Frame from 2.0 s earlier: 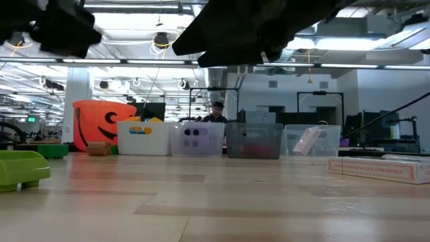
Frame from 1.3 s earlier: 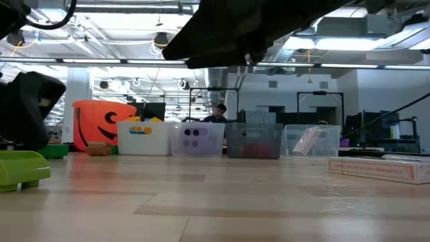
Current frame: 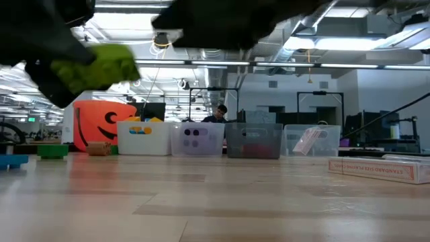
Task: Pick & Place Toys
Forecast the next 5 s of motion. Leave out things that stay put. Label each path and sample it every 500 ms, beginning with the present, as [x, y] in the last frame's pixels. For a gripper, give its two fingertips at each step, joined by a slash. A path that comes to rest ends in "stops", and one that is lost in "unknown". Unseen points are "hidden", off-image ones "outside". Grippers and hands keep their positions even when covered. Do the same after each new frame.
lime green curved toy brick: [96, 68] [117, 46] [137, 25] [148, 25] [144, 30] [143, 32] [142, 28] [142, 25] [153, 32] [204, 66] [237, 104]
robot's left gripper: [102, 85]/[89, 64] [111, 37]/[101, 4] [140, 33]/[135, 4] [151, 40]/[148, 13] [150, 45]/[147, 20] [148, 46]/[145, 20] [147, 41]/[143, 13] [146, 40]/[141, 8] [126, 65]/[114, 35] [131, 42]/[136, 30] [133, 51]/[137, 44]
robot's right gripper: [157, 25]/[174, 45] outside/[165, 6] [147, 2]/[158, 14] outside/[155, 10] [149, 1]/[150, 2] [150, 6]/[153, 9] [153, 28]/[161, 32] [158, 28]/[161, 29] [166, 35]/[171, 37] [210, 81]/[215, 80] [244, 87]/[248, 85]

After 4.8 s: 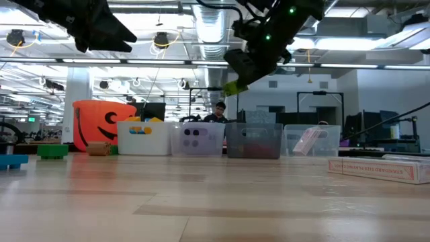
lime green curved toy brick: [235, 87] [239, 129] [241, 146] stops
brown toy brick: [98, 149] [98, 149] [98, 149] [98, 149] [98, 149] [95, 149] [92, 150] [88, 150] [72, 153] [44, 157] [16, 163]
dark green toy brick: [110, 149] [110, 149] [110, 149] [110, 149] [110, 149] [111, 150] [113, 151] [115, 152] [123, 154] stops
robot's left gripper: [132, 48]/[136, 40] [135, 54]/[139, 47] [136, 57]/[141, 50] [130, 73]/[136, 70] [95, 114]/[100, 115] [108, 126]/[108, 126] [103, 147]/[104, 147] [102, 151]/[102, 151] [139, 134]/[139, 134] [140, 92]/[138, 89] [95, 1]/outside
robot's right gripper: [239, 88]/[243, 87] [248, 96]/[256, 93] [252, 100]/[260, 93] [245, 30]/[250, 37] [237, 38]/[245, 42] [237, 51]/[245, 54] [236, 49]/[244, 53] [236, 49]/[244, 53] [236, 49]/[244, 53] [236, 49]/[244, 53] [230, 83]/[239, 82]

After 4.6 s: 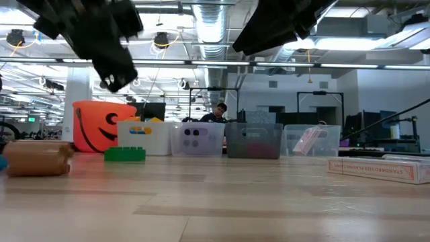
brown toy brick: [38, 158] [16, 163] hidden hidden hidden hidden hidden hidden hidden hidden hidden
robot's left gripper: [134, 75]/[129, 66] [42, 20]/outside outside outside outside outside outside outside outside outside outside
robot's right gripper: [236, 49]/[244, 53] [229, 94]/[237, 91] [213, 62]/[224, 65] [214, 51]/[227, 60] [214, 46]/[227, 59] [197, 3]/[209, 21] outside/[204, 10] outside outside stops

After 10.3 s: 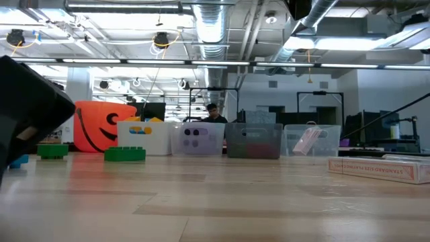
brown toy brick: hidden hidden [20, 196] [87, 149] [147, 56] [152, 63] [174, 74] [166, 58] [165, 50] [163, 43] [167, 34]
robot's left gripper: outside outside outside [79, 212]/outside [148, 45]/[146, 44] [143, 67]/[148, 68] [176, 85]/[177, 80] [166, 69]/[162, 56] [166, 59]/[160, 44] [166, 55]/[160, 40] [170, 47]/[163, 31]
robot's right gripper: outside outside outside outside outside outside [172, 28]/[186, 33] [176, 41]/[184, 35] [167, 44]/[174, 39] stops

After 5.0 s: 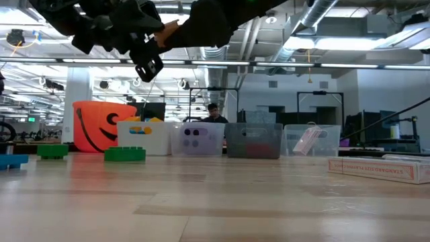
dark green toy brick: [125, 154] [125, 154] [125, 154] [125, 154] [125, 154] [125, 154] [125, 154] [125, 154] [125, 154] [127, 147] [129, 140]
robot's left gripper: [170, 47]/[163, 31] [172, 47]/[165, 32] [174, 49]/[166, 29] [163, 64]/[156, 45] [158, 68]/[156, 55] [158, 68]/[156, 55] [158, 69]/[157, 56] [142, 103]/[141, 94] [125, 132]/[130, 129] [126, 156]/[132, 156] [126, 159]/[129, 159]
robot's right gripper: [166, 45]/[173, 39] [165, 38]/[170, 35] [166, 36]/[171, 34] [179, 39]/[187, 37] [227, 88]/[234, 83] [241, 115]/[251, 109] [207, 94]/[218, 86] [192, 69]/[205, 69] [200, 74]/[215, 71] [200, 80]/[216, 78] [199, 81]/[214, 79]

